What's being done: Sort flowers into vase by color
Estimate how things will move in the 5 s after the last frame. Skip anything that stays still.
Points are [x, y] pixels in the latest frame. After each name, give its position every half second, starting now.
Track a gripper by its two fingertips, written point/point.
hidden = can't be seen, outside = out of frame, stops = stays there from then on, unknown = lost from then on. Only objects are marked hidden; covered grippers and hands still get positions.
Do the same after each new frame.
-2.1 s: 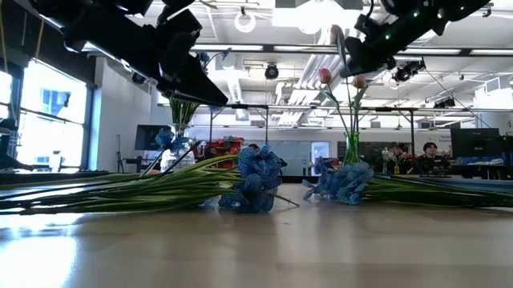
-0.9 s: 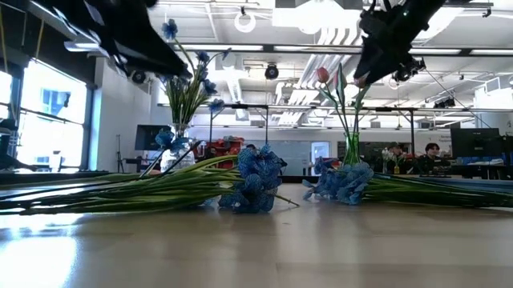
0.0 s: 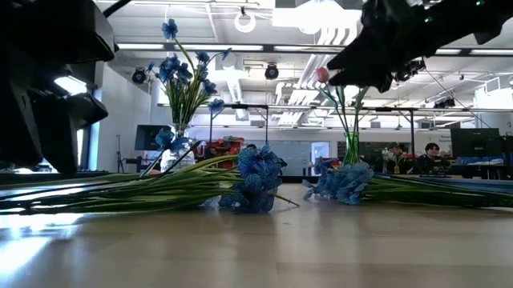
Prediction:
blue flower bunch: [164, 189] [163, 189] [183, 156] [221, 31] [192, 15] [177, 32] [181, 51] [191, 73] [195, 82] stops
robot's left gripper: [72, 172]/[37, 164] [98, 211]/[84, 220] [137, 198]/[137, 198] [225, 54]/[226, 54] [189, 30]/[189, 30] [184, 55]/[184, 55] [187, 68]/[187, 68] [184, 103]/[191, 101] [170, 97]/[178, 99] [169, 103]/[173, 108] [188, 94]/[198, 98]
robot's right gripper: [327, 69]/[329, 83] [349, 35]/[345, 54] [362, 59]/[359, 76] [353, 85]/[350, 97] [351, 79]/[348, 93] [344, 74]/[342, 88] stops

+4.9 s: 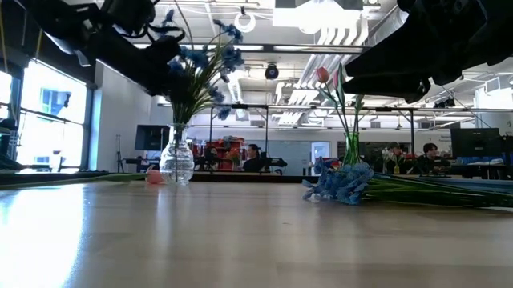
blue flower bunch: [197, 82] [197, 83] [192, 90] [192, 90] [192, 90] [191, 91] stops
robot's left gripper: [186, 98]/[196, 102] [189, 87]/[193, 88] [185, 98]/[185, 98] [184, 99]/[187, 99] [180, 80]/[186, 79] [188, 89]/[192, 90] [192, 103]/[192, 103] [188, 87]/[191, 87] [177, 69]/[178, 66] [100, 138]/[100, 138] [94, 164]/[102, 167]
robot's right gripper: [346, 74]/[343, 89] [345, 73]/[343, 89] [346, 73]/[343, 89] [346, 73]/[343, 89] [346, 73]/[343, 89] [346, 75]/[344, 90] [346, 75]/[344, 90] [346, 75]/[344, 90] [392, 107]/[379, 128] [439, 129]/[423, 153] [433, 134]/[419, 155]

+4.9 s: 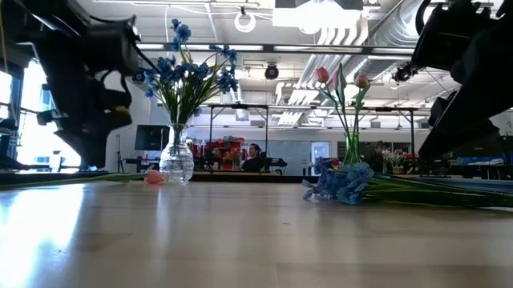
pink tulip: [90, 179] [90, 179] [91, 181] [152, 114] [206, 58] [236, 51] [277, 41] [336, 28] [359, 31] [354, 51] [346, 67]
clear glass vase: [176, 156] [176, 156] [178, 156] [184, 156] [189, 156] stops
robot's left gripper: [95, 163]/[102, 165] [94, 175]/[104, 180] [93, 186]/[93, 186] [126, 172]/[126, 172] [227, 36]/[227, 36] [265, 34]/[265, 34] [273, 32]/[273, 32] [242, 110]/[245, 109] [234, 122]/[238, 120] stops
robot's right gripper: [437, 135]/[422, 156] [425, 128]/[412, 150] [416, 126]/[406, 147] [392, 99]/[383, 122] [349, 26]/[341, 53] outside/[281, 27] outside/[255, 7] outside [363, 13]/[364, 13] [350, 44]/[350, 44] [340, 66]/[340, 66]

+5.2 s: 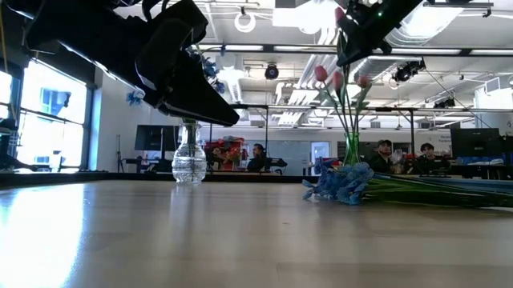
pink tulip: [343, 70] [352, 53] [352, 54] [353, 54] [353, 56] [349, 61] [351, 61] [353, 63] [349, 74] [346, 92] [343, 104]
robot's right gripper: [340, 65]/[340, 65] [348, 42]/[348, 42] [351, 48]/[351, 48] [350, 47]/[350, 47] [350, 50]/[350, 50] [345, 54]/[345, 54] [346, 50]/[346, 50] [350, 55]/[350, 55] [348, 64]/[348, 64] [342, 78]/[342, 78] [341, 96]/[345, 97]

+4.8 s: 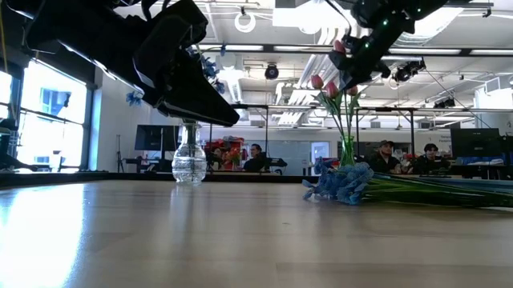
pink tulip: [344, 102] [343, 108] [341, 114] [341, 114] [341, 114] [351, 108] [361, 102] [368, 98] [365, 99] stops
pink tulip: [341, 124] [341, 124] [341, 124] [341, 124] [341, 124] [350, 121] [360, 118] [367, 115] stops
green glass vase: [348, 161] [348, 161] [348, 161] [347, 161] [347, 161] [357, 160] [367, 159] [375, 158] stops
robot's right gripper: [341, 89]/[342, 89] [340, 99]/[351, 100] [362, 84]/[373, 87] [351, 133]/[363, 137] [339, 151]/[358, 153] [335, 154]/[346, 154] [335, 144]/[340, 144] [365, 144]/[370, 144] [361, 146]/[372, 147] [360, 151]/[370, 152] [375, 152]/[389, 154]

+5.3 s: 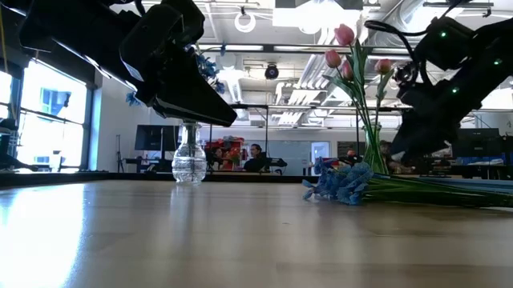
blue flower bunch: [401, 188] [401, 188] [373, 133] [344, 75] [336, 30] [368, 11] [367, 10] [330, 10] [287, 9] [243, 8] [171, 10]
robot's left gripper: [232, 122]/[235, 119] [232, 122]/[235, 119] [232, 123]/[235, 119] [224, 108]/[224, 103] outside outside outside outside outside outside outside
robot's right gripper: [389, 153]/[402, 160] [437, 144]/[426, 163] [463, 200]/[441, 191] [437, 213]/[435, 212] outside outside outside outside outside outside outside/[306, 21]

